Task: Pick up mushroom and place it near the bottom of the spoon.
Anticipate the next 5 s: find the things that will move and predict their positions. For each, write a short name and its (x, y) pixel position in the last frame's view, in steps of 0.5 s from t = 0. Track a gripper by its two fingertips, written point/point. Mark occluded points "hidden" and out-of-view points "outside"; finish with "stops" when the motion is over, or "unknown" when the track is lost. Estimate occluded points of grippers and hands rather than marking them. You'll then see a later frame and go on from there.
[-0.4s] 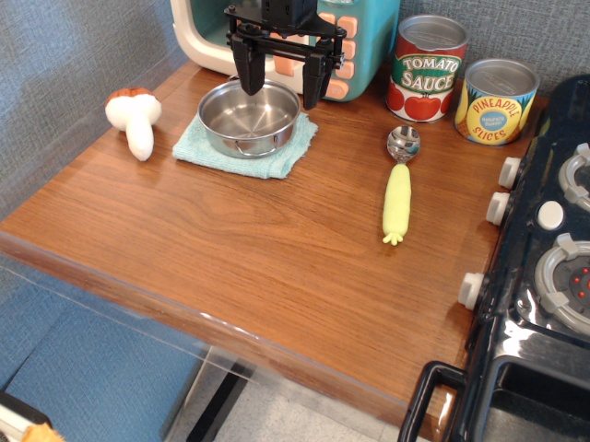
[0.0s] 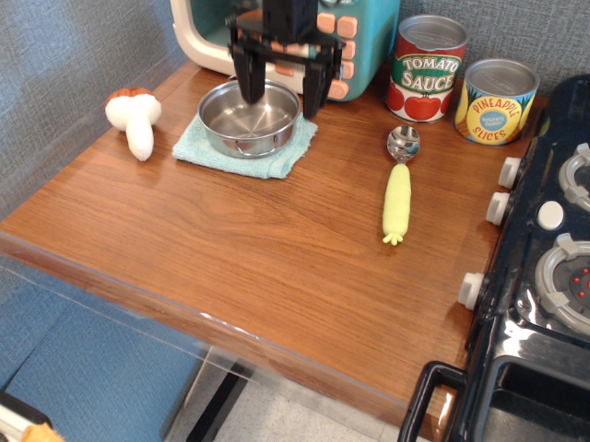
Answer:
white and brown toy mushroom: (135, 120) (135, 120) (135, 120) (128, 112) (118, 98) (108, 85) (188, 128) (289, 216) (307, 244) (328, 257) (329, 255)
black robot gripper: (252, 102)/(311, 117) (193, 96)/(253, 103) (134, 91)/(195, 89) (107, 90)/(164, 85) (100, 92)/(151, 89) (93, 94)/(138, 92) (172, 134)/(216, 142) (270, 215)/(315, 233) (278, 239)/(342, 258) (278, 222)/(354, 239) (274, 204)/(353, 220)

